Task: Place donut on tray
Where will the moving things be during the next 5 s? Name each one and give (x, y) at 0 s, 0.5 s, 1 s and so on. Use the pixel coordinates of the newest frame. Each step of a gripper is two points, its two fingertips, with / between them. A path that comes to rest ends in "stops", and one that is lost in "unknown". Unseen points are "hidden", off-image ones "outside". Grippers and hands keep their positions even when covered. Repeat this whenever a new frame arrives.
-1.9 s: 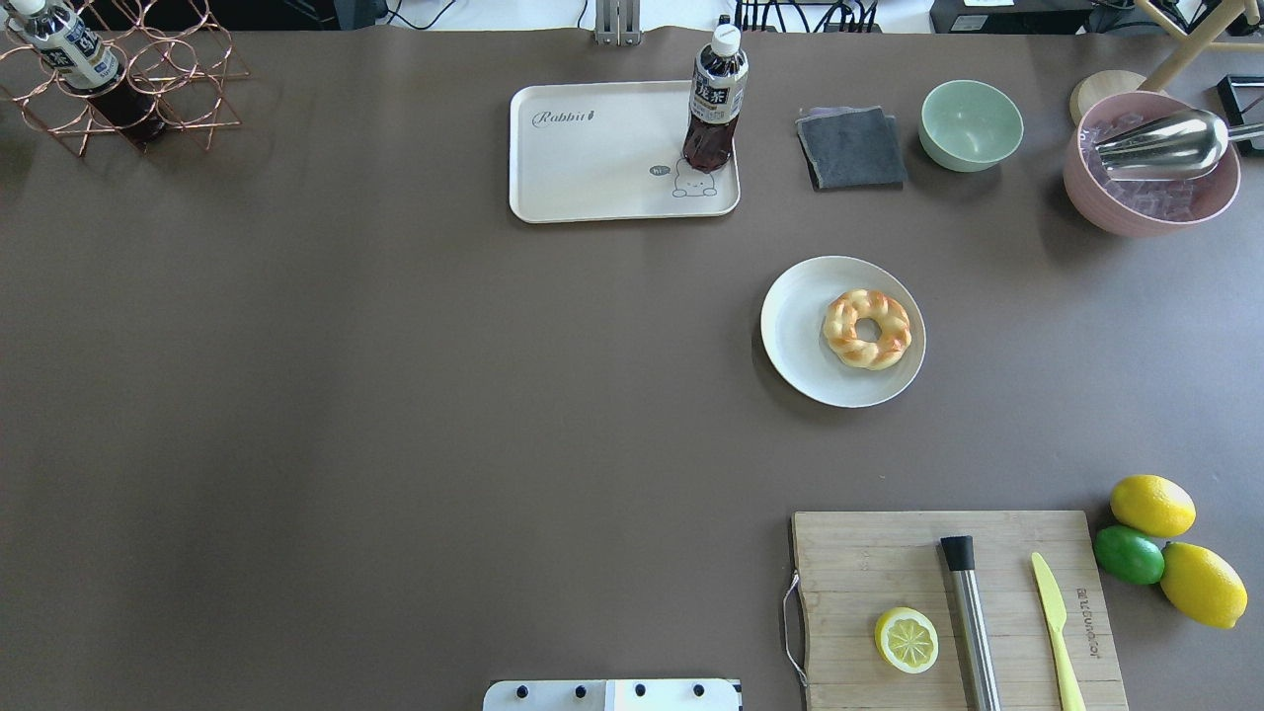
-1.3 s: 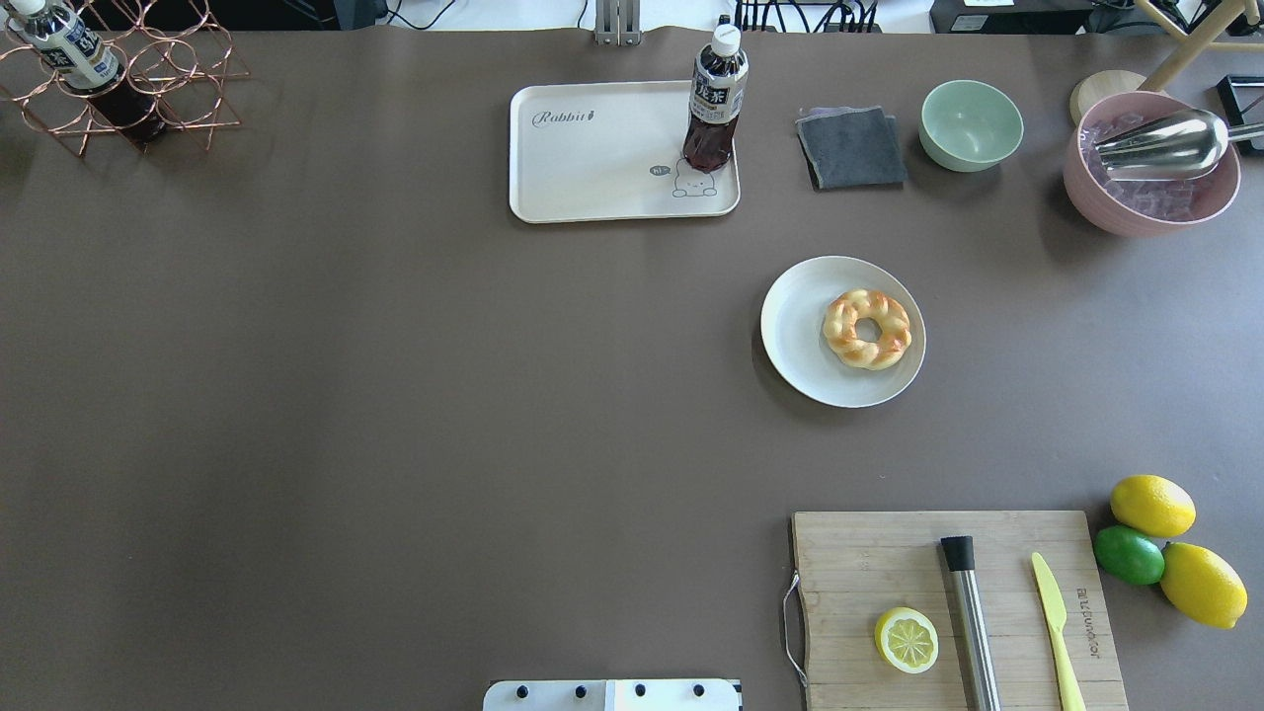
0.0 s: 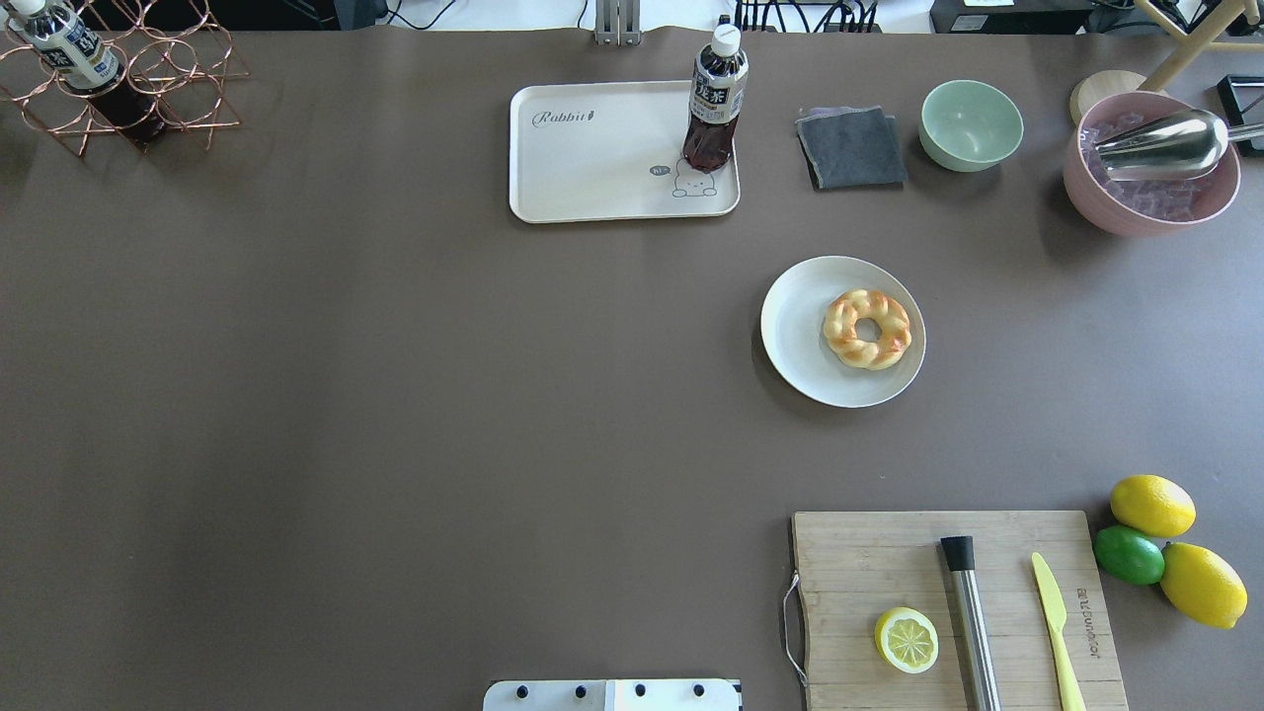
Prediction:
robot's right gripper: outside outside outside (1161, 266)/(1228, 257) (945, 290)/(1010, 291) (900, 323)/(957, 330) (924, 340)/(958, 344) (908, 343)/(929, 346) (895, 342)/(915, 345) (890, 352)/(909, 355) (888, 359)/(899, 361)

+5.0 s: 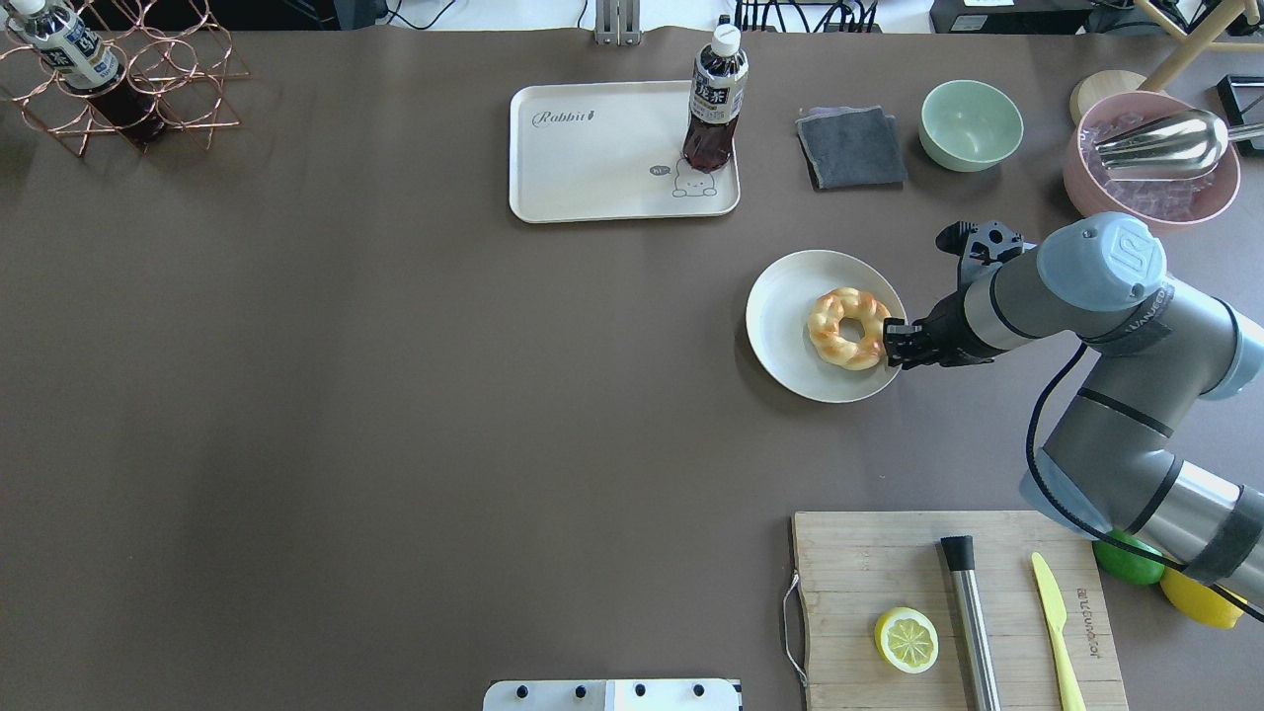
white round plate: (828, 326) (789, 326) (705, 292) (582, 288) (483, 283) (391, 277) (369, 267) (367, 254) stops
golden twisted donut: (851, 328) (800, 322) (719, 286) (598, 282) (501, 278) (412, 273) (391, 263) (389, 251) (390, 248) stops
robot's left gripper: outside outside outside outside/(4, 155) (141, 220)/(197, 200) (239, 246)/(294, 225) (261, 252)/(301, 237) (273, 258)/(295, 250) (280, 259)/(296, 253) (288, 258)/(290, 257) (287, 261)/(289, 260)
robot's right gripper: (887, 358)/(902, 361) (868, 339)/(870, 340) (791, 301)/(794, 302) (664, 298)/(666, 299) (573, 308)/(577, 309) (476, 301)/(479, 303) (457, 293)/(460, 294) (457, 281)/(460, 282) (458, 278)/(461, 279) (456, 277)/(468, 282) (423, 259)/(493, 283)

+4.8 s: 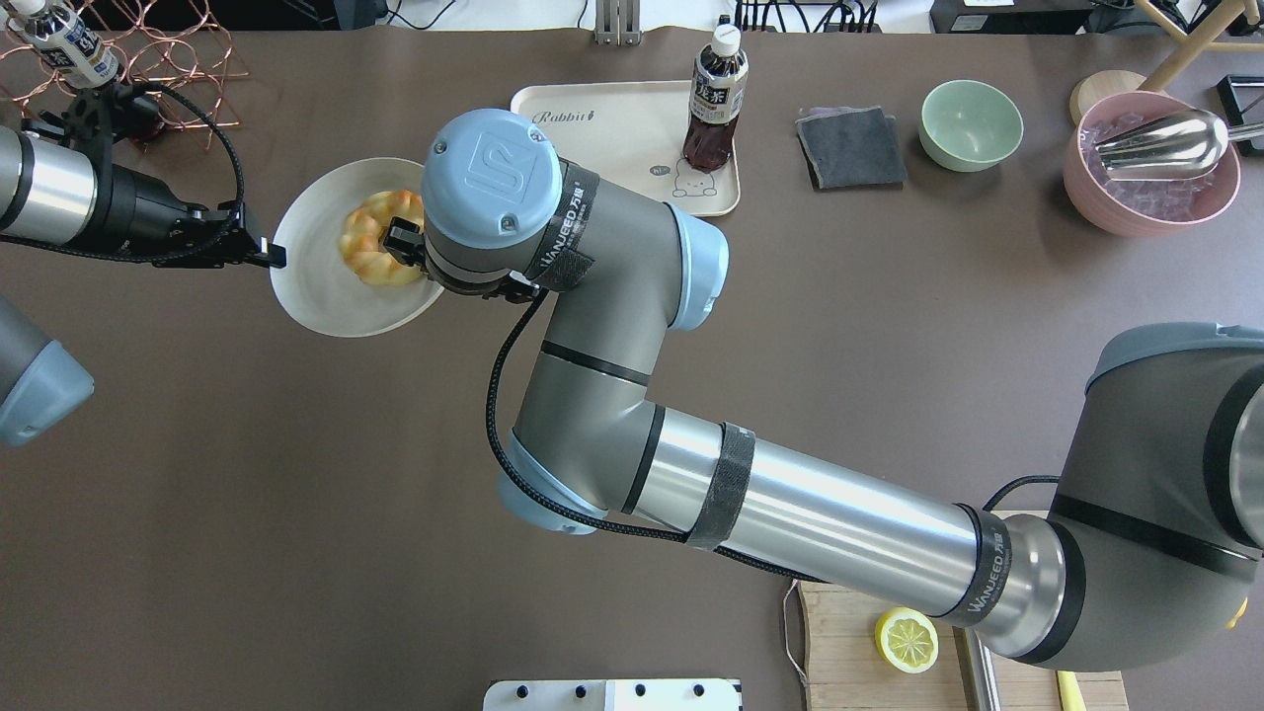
white round plate: (365, 247) (378, 241) (422, 201) (475, 131) (525, 109) (560, 116) (590, 133) stops
golden twisted donut: (389, 237) (397, 231) (439, 193) (487, 125) (534, 103) (570, 110) (601, 128) (591, 136) stops
robot's left gripper: (287, 260)/(289, 260) (293, 261)/(294, 260) (340, 224)/(341, 223) (396, 152)/(398, 151) (455, 125)/(457, 124) (511, 144)/(513, 144) (530, 147)/(533, 146) (393, 171)/(448, 151) (163, 215)/(233, 203) outside outside
robot's right gripper: (438, 272)/(481, 287) (421, 221)/(508, 254) (542, 162)/(626, 188) (778, 136)/(850, 143) (971, 147)/(1037, 142) (1126, 184)/(1188, 168) (1194, 208)/(1256, 189) (1215, 221)/outside (1260, 234)/outside outside outside

